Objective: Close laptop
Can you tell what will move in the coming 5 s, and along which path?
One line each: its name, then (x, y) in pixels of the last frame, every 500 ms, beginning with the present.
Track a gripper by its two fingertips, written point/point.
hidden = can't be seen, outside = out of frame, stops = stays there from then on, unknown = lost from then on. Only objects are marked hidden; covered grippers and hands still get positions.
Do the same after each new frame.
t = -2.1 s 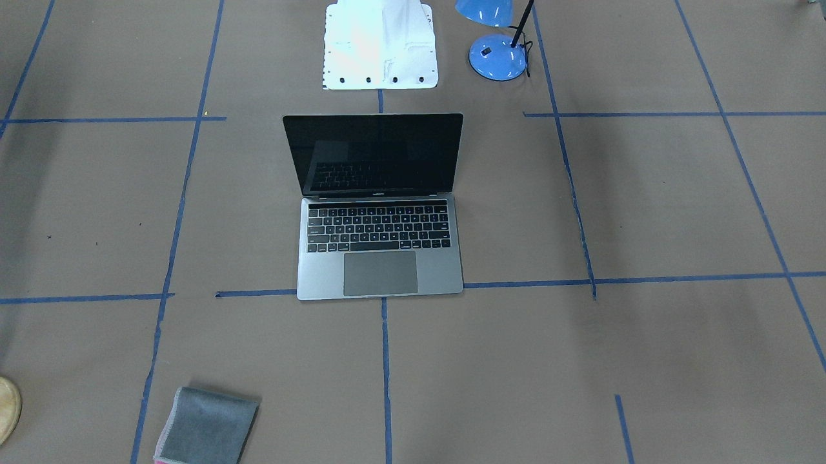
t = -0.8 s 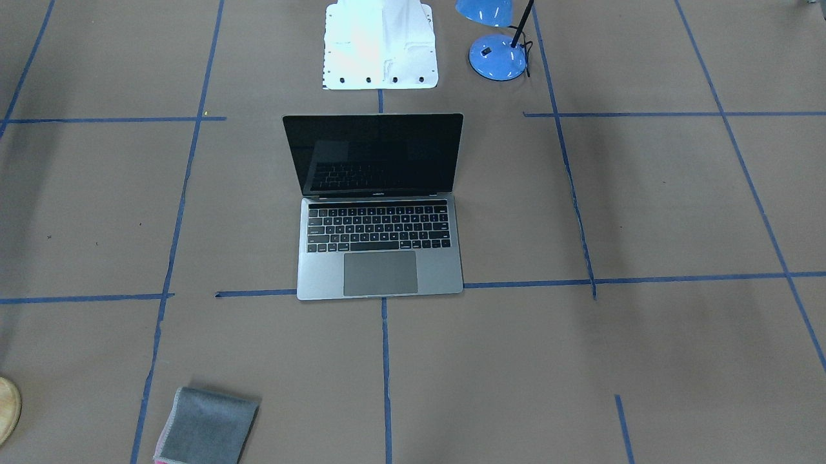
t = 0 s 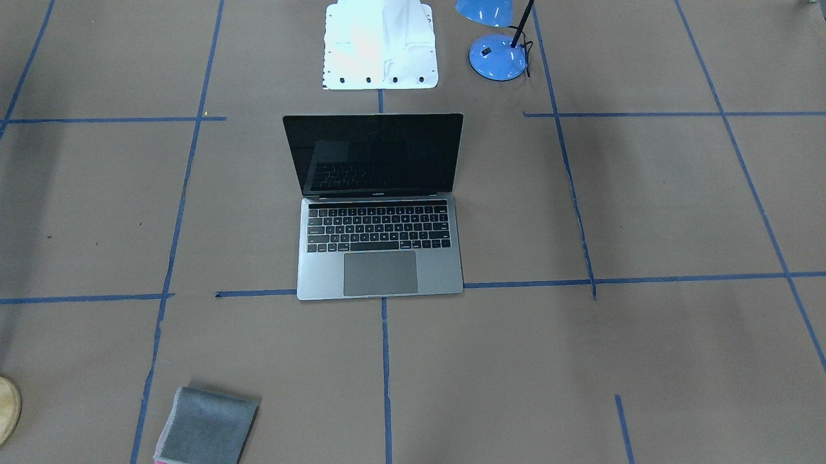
silver laptop: (377, 206) (377, 206) (377, 206) (377, 206) (377, 206) (377, 206) (377, 206) (377, 209) (377, 217) (378, 225) (379, 234)
robot's left gripper: outside outside/(800, 145) (679, 111)/(635, 103) (545, 80)/(525, 75) (452, 62)/(452, 62) (415, 60)/(415, 60) (405, 80)/(405, 79) (409, 101)/(409, 101) (418, 120)/(418, 120) (422, 149)/(421, 149) (420, 183)/(419, 183)
robot's right gripper: outside outside (3, 117)/outside (130, 111)/(121, 114) (234, 83)/(234, 83) (299, 73)/(299, 73) (323, 85)/(323, 85) (321, 102)/(321, 102) (320, 129)/(320, 129) (309, 151)/(309, 151) (313, 185)/(313, 185)

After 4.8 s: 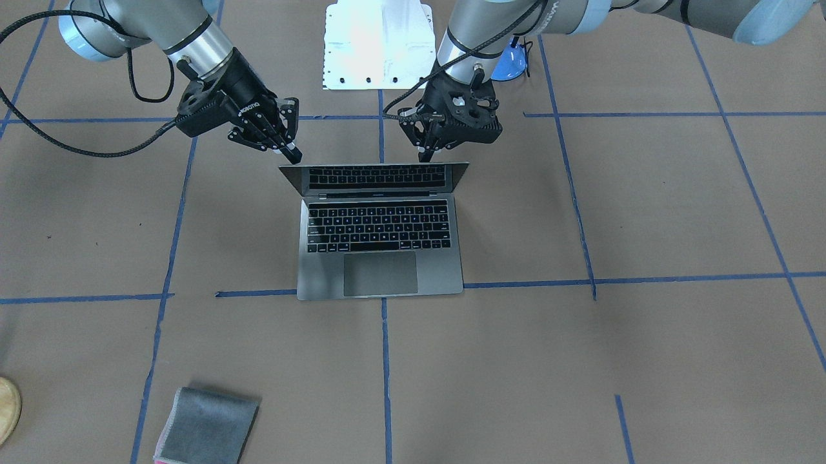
silver laptop: (378, 229) (379, 239) (379, 246) stops
robot's left gripper: (421, 165)/(421, 164) (424, 202)/(423, 202) (430, 226)/(430, 226) (431, 255)/(431, 255) (437, 272)/(436, 272) (438, 278)/(437, 278) (465, 272)/(442, 273) (569, 245)/(521, 248) (745, 196)/(688, 192) outside outside
robot's right gripper: (304, 164)/(304, 164) (320, 206)/(320, 206) (326, 240)/(326, 240) (330, 261)/(330, 261) (321, 266)/(321, 266) (315, 268)/(315, 268) (300, 262)/(281, 264) (223, 229)/(172, 230) (65, 186)/(1, 194) outside outside

